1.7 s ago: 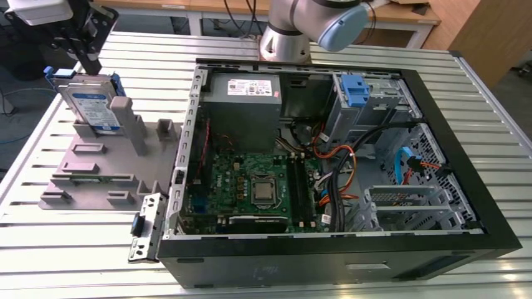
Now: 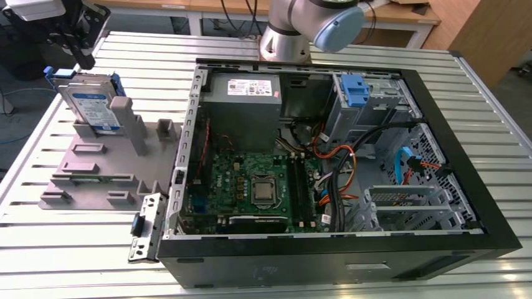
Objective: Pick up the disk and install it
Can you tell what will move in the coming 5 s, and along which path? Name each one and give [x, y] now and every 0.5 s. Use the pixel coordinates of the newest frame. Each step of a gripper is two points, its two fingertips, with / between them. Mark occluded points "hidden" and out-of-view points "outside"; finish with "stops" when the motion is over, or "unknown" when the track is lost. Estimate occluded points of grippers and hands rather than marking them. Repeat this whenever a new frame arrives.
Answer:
gripper: [86, 68]/[85, 68] [86, 65]/[86, 65] [86, 64]/[86, 64] [86, 64]/[86, 64] [78, 64]/[78, 64] [77, 64]/[76, 64] [74, 65]/[74, 65] [73, 66]/[72, 66] stops

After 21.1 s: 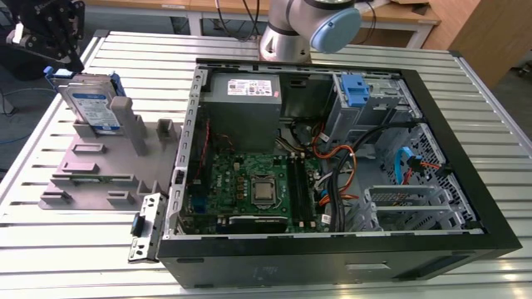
gripper: [72, 71]/[72, 72] [73, 72]/[72, 72] [73, 73]/[73, 73] [74, 73]/[74, 73] [75, 73]/[75, 73] [76, 73]/[76, 73] [76, 73]/[76, 73] [76, 73]/[76, 73] [77, 72]/[75, 75] [80, 68]/[72, 78] [82, 64]/[69, 81]

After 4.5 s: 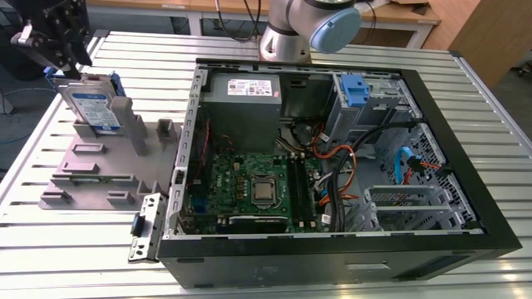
gripper: [80, 68]/[72, 78] [82, 64]/[69, 81] [84, 63]/[68, 83] [86, 65]/[71, 86] [86, 68]/[72, 89] [85, 70]/[71, 91] [86, 73]/[72, 94] [86, 76]/[74, 96] stops

